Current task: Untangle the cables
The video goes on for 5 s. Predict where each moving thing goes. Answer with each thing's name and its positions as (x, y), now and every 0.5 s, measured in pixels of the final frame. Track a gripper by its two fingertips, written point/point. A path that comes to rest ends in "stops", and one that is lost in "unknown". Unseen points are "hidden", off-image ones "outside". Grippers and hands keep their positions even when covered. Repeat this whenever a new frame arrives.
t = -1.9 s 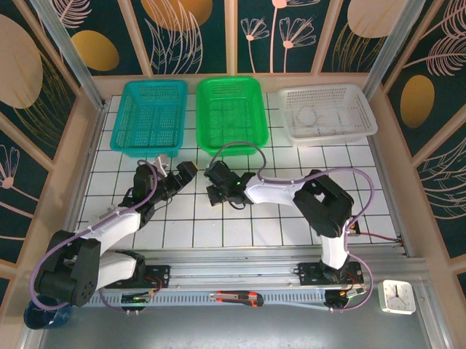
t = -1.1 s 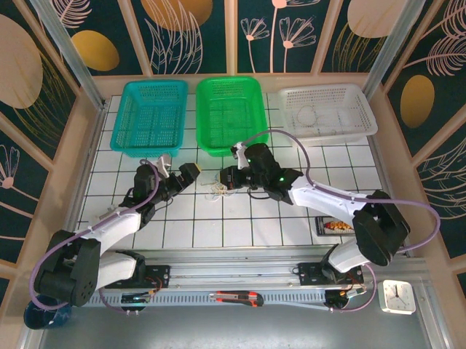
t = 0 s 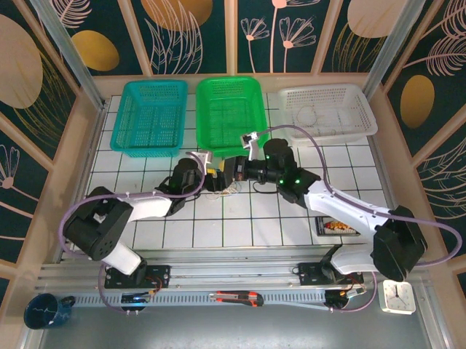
short blue cable: (226, 180) (239, 167) (252, 153) (263, 141) (250, 131) (237, 121) (237, 130) (236, 137) stops
long blue cable: (224, 186) (221, 192) (219, 198) (216, 203) (216, 203) (216, 203) (216, 203) (216, 203) (216, 203) hidden hidden
yellow cable: (225, 189) (222, 194) (219, 198) (217, 202) (217, 202) (217, 202) (217, 202) (217, 202) (217, 202) hidden hidden
yellow cable: (224, 188) (220, 192) (217, 196) (215, 200) (215, 200) (215, 200) (215, 200) (215, 200) (215, 200) hidden hidden
white cable: (223, 189) (220, 193) (218, 197) (216, 201) (216, 201) (216, 201) (216, 201) (216, 201) (216, 201) (216, 201) hidden
robot's left gripper: (215, 172)/(232, 174) (216, 182)/(227, 182) (216, 182)/(227, 182) (218, 174)/(234, 175) (211, 160)/(229, 159) (199, 163)/(218, 159) (197, 166)/(215, 161) (195, 170)/(212, 163) (182, 175)/(197, 164) (173, 179)/(186, 165) (168, 171)/(180, 156)
robot's right gripper: (220, 165)/(220, 165) (222, 131)/(222, 131) (238, 109)/(238, 109) (255, 94)/(255, 94) (249, 90)/(249, 90) (233, 95)/(233, 95) (223, 103)/(231, 105) (227, 105)/(236, 107) (213, 173)/(223, 169) (197, 209)/(205, 202) (191, 207)/(199, 200)

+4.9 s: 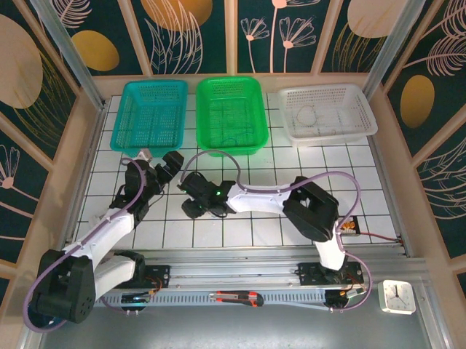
long blue cable: hidden hidden hidden hidden (217, 202) (219, 198) (222, 194) (224, 191) (225, 187) (223, 179) (221, 153)
robot's left gripper: (168, 171)/(180, 156) (168, 171)/(181, 156) (170, 171)/(182, 156) (170, 172)/(182, 157) (170, 172)/(182, 157) (170, 173)/(182, 157) (171, 171)/(183, 157) (186, 172)/(200, 164) (211, 183)/(229, 185) (221, 180)/(233, 182) (219, 188)/(228, 189)
robot's right gripper: (188, 208)/(197, 201) (194, 207)/(202, 199) (188, 201)/(196, 194) (192, 207)/(199, 199) (197, 204)/(203, 197) (199, 204)/(199, 204) (197, 186)/(197, 186) (220, 153)/(220, 153) (222, 147)/(222, 147) (220, 138)/(220, 138) (229, 98)/(229, 98)

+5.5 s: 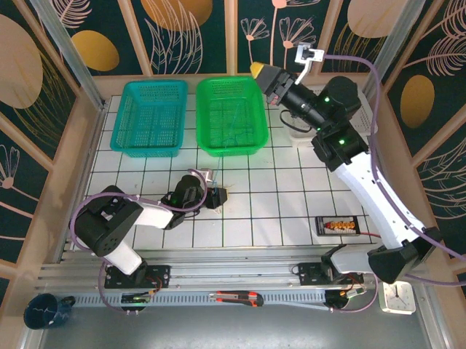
long blue cable: (232, 134) (243, 122) (246, 120) (233, 134) (236, 132) (253, 125) (272, 121) (292, 119) (310, 96) (291, 80) (263, 73)
yellow cable: (222, 198) (224, 195) (225, 194) (225, 198) (222, 202) (234, 205) (237, 207) (233, 207) (237, 207) stops
yellow cable: (222, 196) (224, 192) (226, 191) (225, 197) (222, 200) (234, 202) (238, 203) (236, 203) (241, 204) stops
white cable: (222, 196) (225, 192) (227, 191) (225, 199) (222, 202) (233, 201) (238, 201) (237, 203) (241, 203) stops
robot's left gripper: (219, 191)/(227, 192) (218, 191)/(228, 192) (216, 192)/(230, 193) (218, 182)/(234, 187) (210, 191)/(228, 195) (206, 200)/(225, 202) (203, 198)/(224, 200) (179, 190)/(204, 191) (187, 183)/(212, 185) (188, 171)/(213, 170) (176, 171)/(200, 165)
robot's right gripper: (253, 66)/(253, 66) (286, 40)/(286, 40) (286, 38)/(286, 38) (252, 71)/(252, 71) (252, 72)/(252, 72) (303, 32)/(303, 32) (308, 32)/(308, 32) (352, 17)/(352, 17) (353, 8)/(353, 8) (309, 6)/(310, 6) (276, 0)/(276, 0)

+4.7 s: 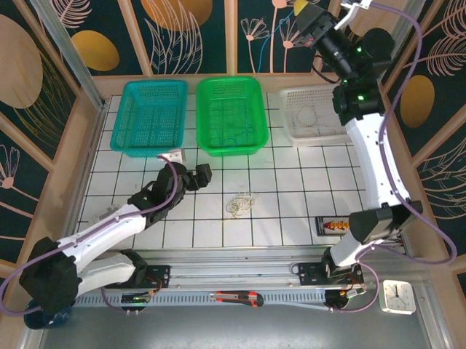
long blue cable: (266, 73) (260, 74) (236, 80) (229, 120) (227, 123) stops
yellow cable: (237, 207) (237, 207) (237, 207) (237, 207) (237, 207) (237, 207) (237, 207) (238, 190) (238, 179) (238, 197) (240, 198)
yellow cable: (241, 204) (241, 204) (241, 204) (241, 204) (241, 204) (241, 204) (241, 204) (239, 185) (238, 173) (240, 191) (245, 194)
white cable: (241, 203) (241, 203) (241, 203) (241, 203) (241, 203) (241, 203) (241, 203) (239, 186) (237, 174) (239, 191) (244, 194)
robot's left gripper: (181, 170)/(205, 166) (176, 171)/(201, 166) (180, 172)/(204, 167) (182, 171)/(206, 166) (186, 170)/(209, 165) (187, 171)/(209, 166) (186, 175)/(208, 168) (188, 174)/(209, 167) (193, 176)/(214, 170) (196, 175)/(216, 170) (204, 179)/(223, 174)
robot's right gripper: (297, 3)/(297, 3) (266, 3)/(266, 3) (258, 12)/(258, 12) (236, 60)/(241, 62) (244, 84)/(254, 85) (252, 149)/(263, 149) (250, 185)/(261, 185) (247, 182)/(247, 182) (240, 153)/(241, 153) (250, 174)/(251, 174) (254, 171)/(260, 171)

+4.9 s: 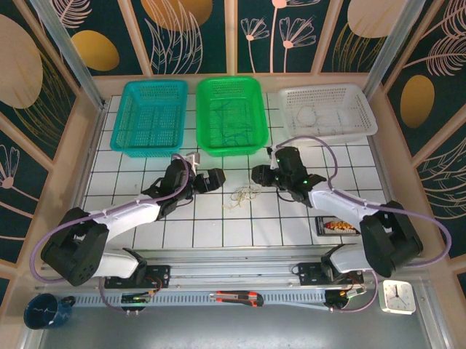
yellow cable: (240, 198) (240, 198) (240, 198) hidden hidden hidden (221, 174) (226, 179) (230, 182) (236, 163) (246, 130)
yellow cable: (245, 194) (245, 194) (245, 194) hidden hidden hidden (219, 182) (227, 188) (232, 193) (229, 192) (227, 192)
white cable: (244, 194) (244, 194) (244, 194) hidden hidden hidden (221, 182) (229, 188) (234, 193) (232, 195) (231, 196)
robot's left gripper: (203, 179)/(222, 174) (203, 188)/(221, 183) (187, 186)/(205, 178) (174, 184)/(190, 172) (175, 185)/(191, 173) (176, 185)/(192, 173) (187, 180)/(204, 174) (204, 179)/(222, 181) (211, 181)/(229, 187) (218, 176)/(236, 182) (214, 175)/(233, 179)
robot's right gripper: (253, 172)/(260, 173) (254, 160)/(265, 160) (228, 183)/(238, 181) (216, 203)/(225, 199) (217, 204)/(226, 200) (220, 200)/(220, 200) (223, 152)/(223, 152) (223, 150)/(223, 150) (223, 152)/(223, 152) (222, 151)/(222, 151) (259, 106)/(259, 106)

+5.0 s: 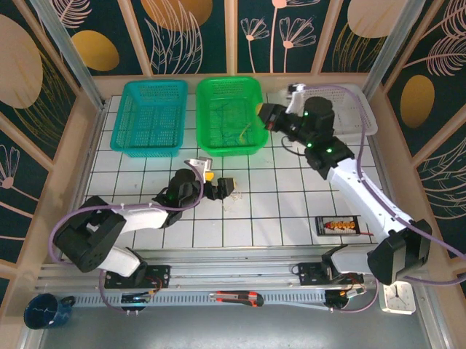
yellow cable: (246, 130) (305, 116) (315, 123) (312, 128) stops
yellow cable: (227, 192) (224, 192) (224, 192) (224, 192) (224, 192) (224, 192) (224, 192) (224, 192) (226, 192) (234, 185) (237, 182)
white cable: (231, 196) (229, 196) (228, 196) (228, 196) (228, 196) (228, 196) (228, 196) (228, 196) (230, 194) (236, 187) (237, 184)
robot's left gripper: (214, 175)/(233, 179) (210, 168)/(229, 170) (209, 170)/(227, 170) (208, 170)/(227, 170) (189, 169)/(207, 162) (180, 174)/(196, 163) (179, 179)/(192, 166) (181, 180)/(195, 168) (182, 180)/(196, 168) (193, 183)/(205, 172) (210, 176)/(221, 169)
robot's right gripper: (258, 107)/(258, 107) (317, 85)/(317, 85) (329, 81)/(332, 84) (307, 92)/(317, 98) (248, 141)/(258, 142) (222, 175)/(232, 169) (215, 185)/(224, 177) (215, 186)/(220, 181) (221, 182)/(221, 182) (238, 168)/(238, 168) (239, 159)/(239, 159)

